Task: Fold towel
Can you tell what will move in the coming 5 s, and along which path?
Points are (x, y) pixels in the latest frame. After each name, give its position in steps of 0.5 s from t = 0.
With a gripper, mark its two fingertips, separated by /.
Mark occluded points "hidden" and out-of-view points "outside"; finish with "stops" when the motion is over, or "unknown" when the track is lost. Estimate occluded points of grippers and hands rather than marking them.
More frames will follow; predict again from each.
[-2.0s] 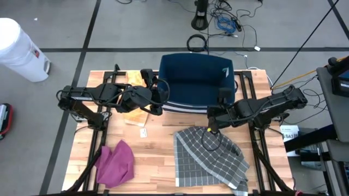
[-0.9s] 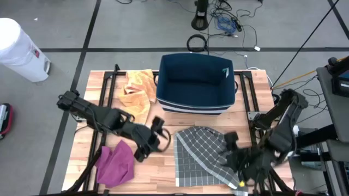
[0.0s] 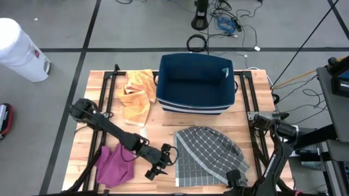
robot's left gripper: (172, 165)/(167, 175) (177, 164)/(171, 173) (176, 162)/(171, 171) (174, 161)/(169, 170) (172, 160)/(166, 168) (169, 157)/(164, 165) (169, 155)/(163, 163) (169, 152)/(164, 161) (169, 152)/(164, 160) (168, 150)/(163, 158) (169, 149)/(164, 157)
robot's right gripper: (229, 195)/(227, 187) (226, 185)/(225, 178) (223, 177)/(223, 173) (213, 177)/(213, 177) (186, 170)/(186, 170) (178, 173)/(178, 173) (173, 173)/(172, 170) (173, 176)/(170, 166) (181, 181)/(177, 174) (183, 184)/(179, 179) (181, 182)/(178, 177)

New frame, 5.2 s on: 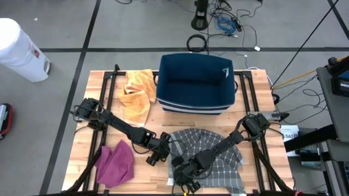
robot's left gripper: (169, 149)/(164, 157) (173, 142)/(170, 148) (178, 141)/(174, 147) (179, 140)/(177, 143) (180, 142)/(179, 144) (177, 131)/(177, 131) (174, 127)/(174, 127) (173, 125)/(171, 130) (173, 130)/(170, 136) (177, 136)/(173, 142) (175, 138)/(171, 143)
robot's right gripper: (181, 180)/(181, 179) (184, 182)/(184, 182) stops

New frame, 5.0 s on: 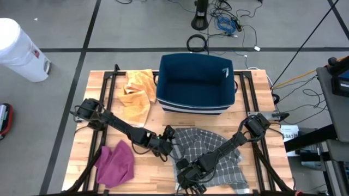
grey checkered towel: (207, 159) (207, 159) (207, 159) (207, 159) (206, 158) (206, 157) (205, 157) (204, 149) (204, 145) stops
robot's left gripper: (175, 138)/(171, 143) (178, 137)/(174, 142) (176, 138)/(174, 140) (175, 140)/(175, 141) (172, 131)/(172, 131) (168, 129)/(168, 129) (168, 122)/(166, 124) (167, 111)/(165, 116) (166, 113)/(164, 118) (163, 118)/(159, 125) (164, 118)/(160, 125)
robot's right gripper: (187, 183)/(187, 183) (187, 183)/(187, 183) (187, 183)/(187, 183) (187, 182)/(187, 182) (187, 183)/(187, 183) (187, 183)/(187, 183) (188, 182)/(188, 182) (189, 172)/(188, 172) (187, 174)/(185, 171) (184, 179)/(181, 173) (182, 182)/(179, 177)

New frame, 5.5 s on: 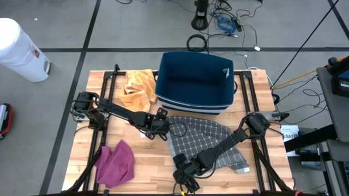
robot's left gripper: (164, 119)/(160, 126) (164, 119)/(160, 126) (167, 122)/(162, 129) (165, 122)/(160, 128) (167, 129)/(164, 132) (161, 130)/(158, 132) (161, 130)/(158, 132) (159, 134)/(155, 136) (161, 135)/(155, 138) stops
robot's right gripper: (181, 183)/(177, 174) (181, 179)/(178, 172) (182, 176)/(182, 176) (186, 182)/(186, 182) (186, 181)/(186, 181) (187, 182)/(187, 182) (190, 184)/(190, 184) stops

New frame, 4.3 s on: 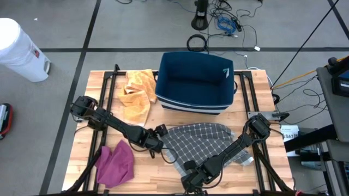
grey checkered towel: (204, 150) (204, 150) (204, 150) (204, 150) (203, 150) (202, 150) (194, 152) (186, 142) (190, 125) (188, 116) (192, 140)
robot's left gripper: (163, 130)/(156, 133) (162, 137)/(156, 138) (162, 136)/(156, 137) (165, 140)/(160, 141) (159, 141)/(159, 141) (161, 136)/(161, 136) (163, 122)/(163, 122) (154, 99)/(154, 99) (156, 80)/(156, 81) (157, 94)/(157, 94) (157, 127)/(157, 127)
robot's right gripper: (190, 186)/(190, 186) (189, 186)/(189, 186) (189, 186)/(189, 186) (189, 186)/(189, 186) (189, 186)/(189, 186) (189, 189)/(189, 189) (203, 183)/(203, 183) (225, 166)/(225, 166) (227, 133)/(227, 133) (227, 137)/(227, 137) (217, 165)/(217, 165)

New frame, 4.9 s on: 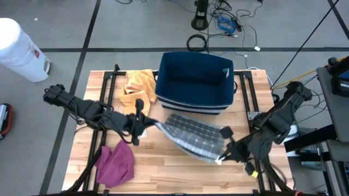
grey checkered towel: (193, 137) (190, 147) (188, 154) (187, 159) (189, 157) (191, 149) (192, 147) (192, 144) stops
robot's left gripper: (158, 122)/(158, 122) (151, 148)/(151, 148) (143, 164)/(143, 164) (140, 173)/(140, 173) (152, 161)/(152, 161) (165, 136)/(165, 136) (173, 126)/(173, 126) (174, 117)/(174, 118) (176, 117)/(177, 121) (174, 110)/(176, 118) (177, 120)/(177, 128)
robot's right gripper: (219, 160)/(219, 160) (208, 186)/(208, 186) outside outside outside (206, 174)/(206, 174) (208, 159)/(208, 158) (214, 147)/(214, 147) (217, 145)/(218, 143) (222, 140)/(228, 133) (214, 145)/(218, 138)

